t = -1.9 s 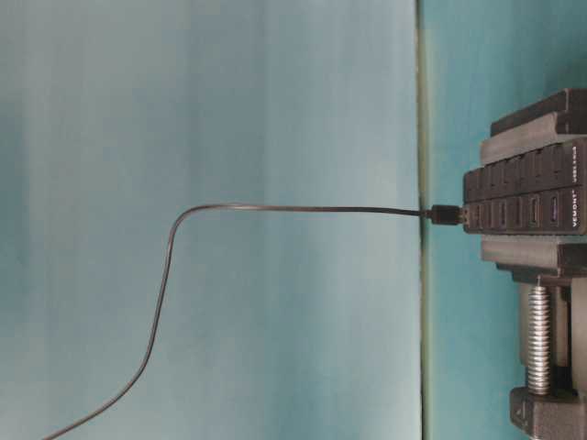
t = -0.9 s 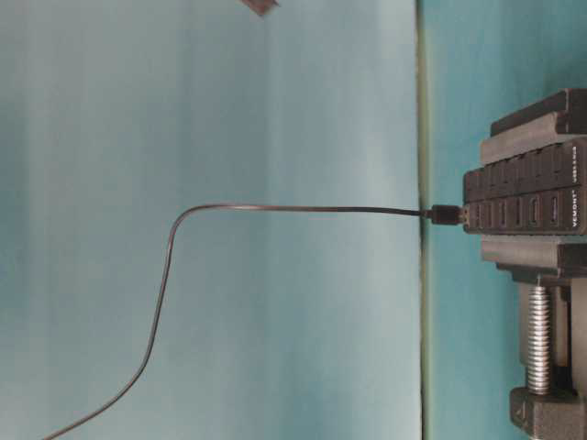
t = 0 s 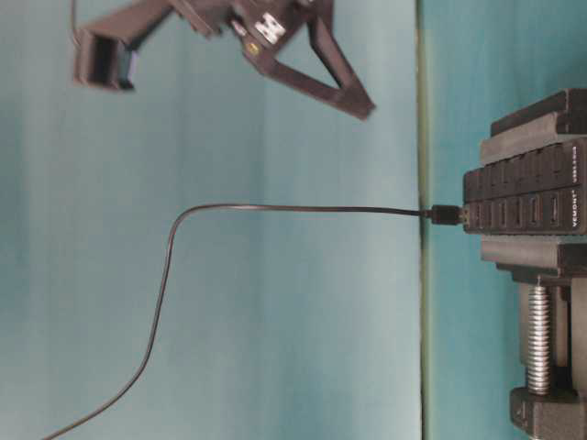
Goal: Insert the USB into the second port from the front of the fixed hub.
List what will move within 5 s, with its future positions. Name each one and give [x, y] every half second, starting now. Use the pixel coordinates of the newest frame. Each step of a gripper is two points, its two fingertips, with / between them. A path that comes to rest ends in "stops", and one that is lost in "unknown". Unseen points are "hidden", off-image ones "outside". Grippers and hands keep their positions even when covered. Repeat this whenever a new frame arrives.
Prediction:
black USB plug with cable: [447, 214] [447, 214] [447, 214] [447, 215] [447, 215] [447, 216] [447, 216] [401, 210] [380, 207] [416, 212] [452, 216]
robot's right gripper: [371, 122]/[370, 122] [412, 167]/[411, 166] [417, 183]/[414, 182] [434, 193]/[397, 180] [445, 231]/[408, 214] [447, 234]/[419, 220] [438, 231]/[434, 230] [407, 220]/[403, 218] [330, 221]/[328, 220] [325, 223]/[323, 222] [423, 237]/[420, 236]

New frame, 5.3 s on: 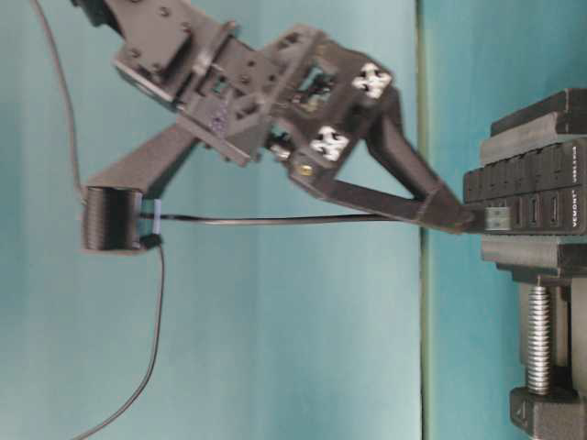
black USB plug with cable: [474, 219] [486, 217] [498, 214] [502, 212] [511, 214] stops
robot's right gripper: [459, 236]/[455, 236] [481, 235]/[476, 234] [483, 233]/[478, 232] [488, 226]/[483, 226] [508, 226]/[503, 225] [523, 221]/[518, 220] [540, 213]/[535, 212] [538, 211]/[529, 210] [568, 209]/[505, 206] [506, 216]/[457, 211] [423, 158]/[392, 164]

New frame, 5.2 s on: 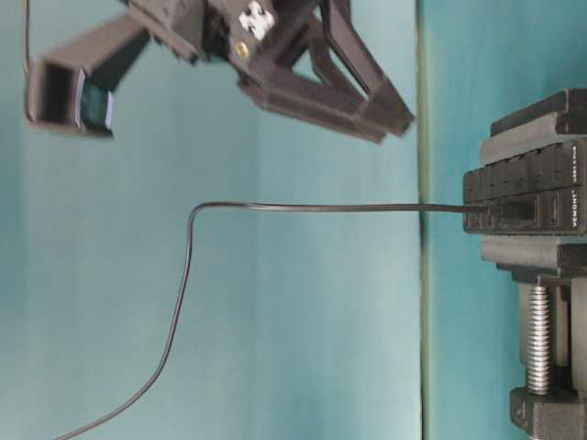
robot's right gripper: [408, 126]/[380, 138] [367, 64]/[349, 92] [396, 35]/[373, 68] [407, 27]/[381, 62] [410, 25]/[383, 60] [411, 25]/[384, 60] [411, 24]/[384, 59] [414, 23]/[387, 58] [420, 17]/[392, 54] [420, 17]/[392, 54] [429, 21]/[399, 57]

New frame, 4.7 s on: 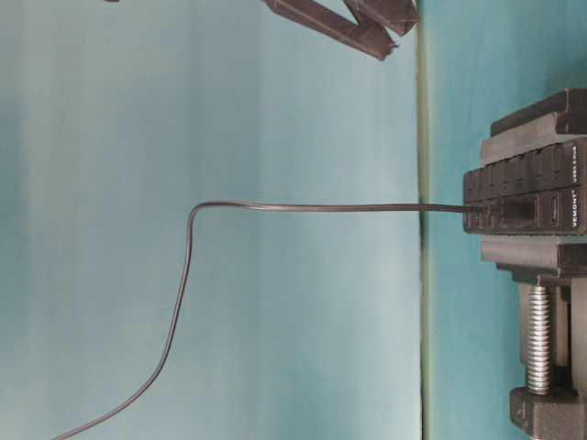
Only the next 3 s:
robot's right gripper: [421, 17]/[392, 54] [431, 23]/[400, 59] [431, 25]/[400, 60] [431, 25]/[400, 60] [435, 22]/[403, 58] [438, 21]/[406, 58] [443, 17]/[410, 56]

